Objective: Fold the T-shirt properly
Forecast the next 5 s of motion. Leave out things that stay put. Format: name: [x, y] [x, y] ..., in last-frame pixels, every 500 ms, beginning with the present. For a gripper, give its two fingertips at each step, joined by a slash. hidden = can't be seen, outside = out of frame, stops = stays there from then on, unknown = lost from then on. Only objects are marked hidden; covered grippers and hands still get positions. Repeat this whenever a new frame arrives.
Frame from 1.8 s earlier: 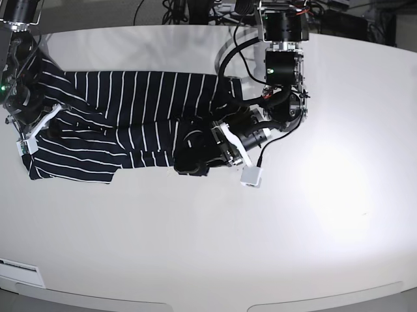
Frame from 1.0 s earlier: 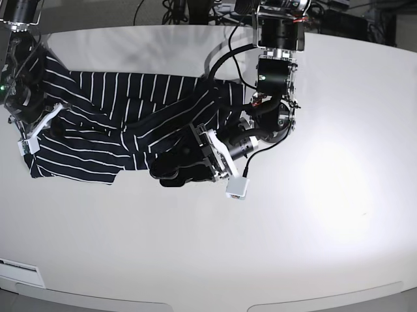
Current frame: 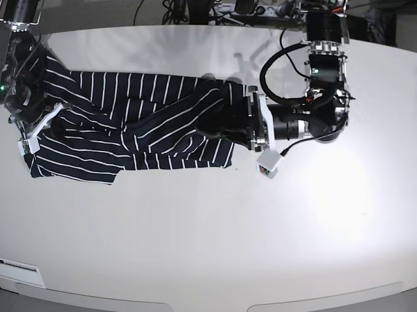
navy T-shirt with white stripes: [125, 122] [125, 122] [125, 122] [125, 122] [125, 122] [125, 122] [125, 122] [125, 122] [126, 121] [131, 122] [142, 124]
robot's left gripper: [196, 130]/[196, 130] [203, 127]/[197, 113] [204, 112]/[203, 111] [184, 119]/[184, 119] [201, 131]/[191, 119] [208, 129]/[197, 120] [194, 127]/[193, 126] [178, 120]/[173, 115] [176, 138]/[176, 138] [196, 138]/[196, 138] [220, 135]/[219, 135]

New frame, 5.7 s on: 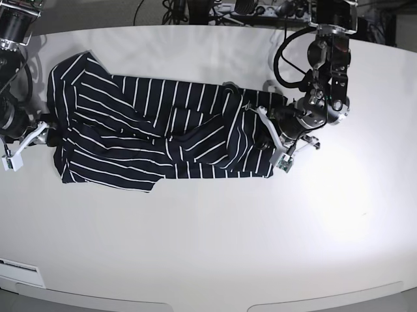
navy T-shirt with white stripes: [157, 128] [157, 128] [157, 128] [157, 128] [157, 128] [145, 128] [112, 135] [93, 151] [119, 157] [139, 148] [154, 138]
robot's left gripper: [259, 142]/[259, 142] [258, 141]/[258, 141] [258, 141]/[258, 141] [257, 140]/[257, 140] [257, 140]/[257, 140] [258, 158]/[241, 151] [277, 176]/[259, 170] [264, 134]/[247, 128] [260, 129]/[244, 123] stops
robot's right gripper: [59, 149]/[40, 148] [66, 131]/[49, 128] [79, 127]/[67, 127] [89, 136]/[75, 137] [104, 136]/[91, 138] [85, 133]/[84, 134] [42, 152]/[40, 152] [36, 192]/[34, 193] [101, 189]/[98, 190] [124, 169]/[123, 171] [180, 128]/[179, 131]

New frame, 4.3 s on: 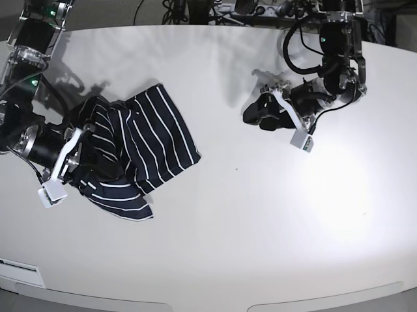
navy T-shirt with white stripes: [134, 153] [146, 142] [168, 133] [175, 128] [175, 127] [176, 126] [175, 123] [175, 120] stops
robot's left gripper: [260, 130]/[244, 123] [260, 130]/[244, 124] [259, 130]/[244, 124] [259, 131]/[244, 125] [248, 125]/[246, 124] [248, 129]/[246, 128] [248, 132]/[246, 131] [248, 131]/[246, 130] [247, 131]/[246, 131] [226, 125]/[225, 125] [177, 88]/[177, 88]
robot's right gripper: [117, 179]/[115, 181] [147, 154]/[146, 157] [215, 88]/[208, 118] [217, 88]/[212, 117] [150, 167]/[149, 168] [167, 100]/[166, 101] [145, 148]/[145, 149] [135, 110]/[134, 111] [162, 99]/[162, 100] [148, 170]/[147, 171] [185, 172]/[184, 172]

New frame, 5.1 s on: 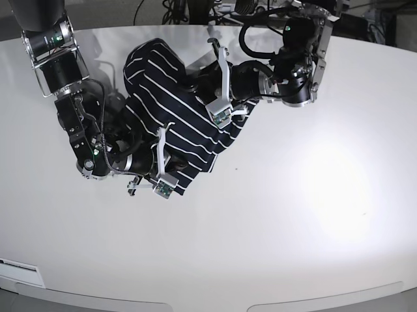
navy T-shirt with white stripes: [175, 118] [169, 121] [163, 123] [163, 124] [162, 126] [158, 132] [161, 133] [162, 136] [163, 137] stops
robot's left gripper: [178, 88]/[177, 88] [217, 128]/[217, 127] [229, 164]/[229, 164] [178, 117]/[178, 117] [184, 75]/[184, 75] [186, 117]/[186, 117] [204, 159]/[203, 159] [212, 155]/[212, 154] [221, 171]/[221, 171] [262, 112]/[262, 112] [274, 24]/[274, 23]
robot's right gripper: [189, 164]/[189, 165] [153, 160]/[152, 161] [137, 166]/[136, 166] [114, 195]/[113, 195] [117, 175]/[116, 176] [130, 139]/[130, 140] [140, 111]/[140, 112] [139, 146]/[139, 147] [93, 168]/[93, 168] [81, 117]/[80, 118] [70, 49]/[69, 50]

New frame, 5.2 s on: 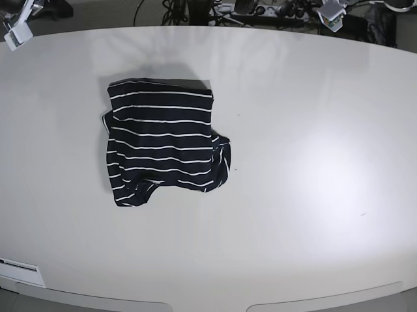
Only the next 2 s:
robot's left gripper: outside outside outside [268, 9]/[267, 9] outside
robot's right gripper: [73, 18]/[72, 19] outside outside [135, 13]/[134, 13] [159, 7]/[158, 8]

